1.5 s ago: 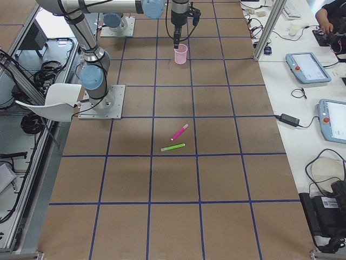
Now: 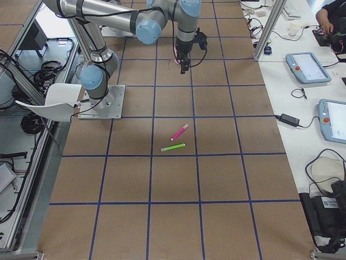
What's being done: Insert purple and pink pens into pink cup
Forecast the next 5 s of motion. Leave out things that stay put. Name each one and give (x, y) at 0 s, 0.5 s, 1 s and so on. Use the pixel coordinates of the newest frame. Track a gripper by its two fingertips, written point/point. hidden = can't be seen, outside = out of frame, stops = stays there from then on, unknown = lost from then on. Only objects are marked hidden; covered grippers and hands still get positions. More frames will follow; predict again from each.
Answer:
pink pen: (180, 132) (180, 132) (180, 132) (180, 132) (180, 132) (179, 132) (179, 132) (178, 133) (183, 123) (189, 111) (194, 76)
robot's left gripper: outside outside outside outside/(178, 1) (173, 1)/(180, 5) (173, 5)/(181, 9) (173, 8)/(181, 12) (174, 9)/(182, 12) (175, 10)/(182, 13) (175, 10)/(182, 13) (177, 11)/(180, 12)
robot's right gripper: (179, 62)/(183, 75) (180, 89)/(189, 101) (179, 114)/(191, 124) (171, 124)/(184, 133) (171, 129)/(183, 137) (171, 132)/(182, 139) (171, 134)/(179, 139) (173, 137)/(175, 139) (175, 135)/(177, 137) (187, 115)/(190, 116) (194, 82)/(197, 83)

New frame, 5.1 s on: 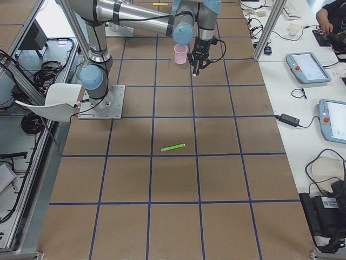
pink pen: (196, 68) (190, 60) (184, 52) (181, 47) (180, 47) (179, 46) (180, 51) (180, 54) stops
robot's left gripper: (178, 11)/(180, 12) (180, 8)/(183, 9) (180, 8)/(182, 9) (178, 9)/(182, 11) (178, 10)/(182, 12) (179, 11)/(180, 12) (179, 10)/(181, 10) (181, 5)/(183, 6) (185, 1)/(186, 2) (187, 5)/(189, 6) (186, 13)/(188, 14)
robot's right gripper: (195, 75)/(197, 76) (189, 57)/(192, 58) (183, 52)/(185, 52) (178, 49)/(181, 50) (176, 49)/(178, 49) (176, 49)/(178, 48) (177, 45)/(183, 45) (177, 44)/(188, 43) (184, 46)/(198, 49) (187, 49)/(196, 58) (187, 45)/(190, 56)

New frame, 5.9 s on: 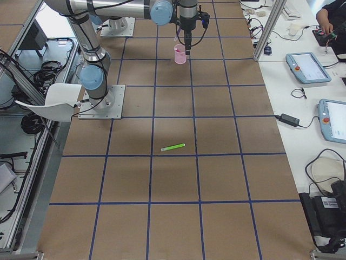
purple pen: (177, 34) (177, 36) (177, 38) (179, 42) (180, 48) (180, 54) stops
robot's left gripper: (181, 24)/(183, 25) (180, 26)/(182, 27) (182, 26)/(184, 27) (184, 29)/(186, 30) (184, 30)/(186, 32) (184, 32)/(186, 33) (184, 31)/(187, 33) (180, 26)/(189, 33) (177, 22)/(184, 32) (181, 18)/(184, 28) outside/(186, 7)

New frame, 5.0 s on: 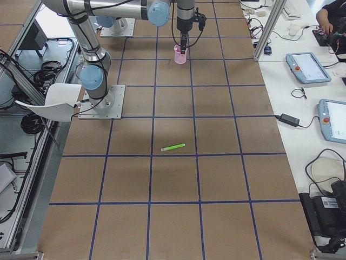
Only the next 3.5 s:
robot's left gripper: (184, 1)/(186, 9) outside outside outside stops

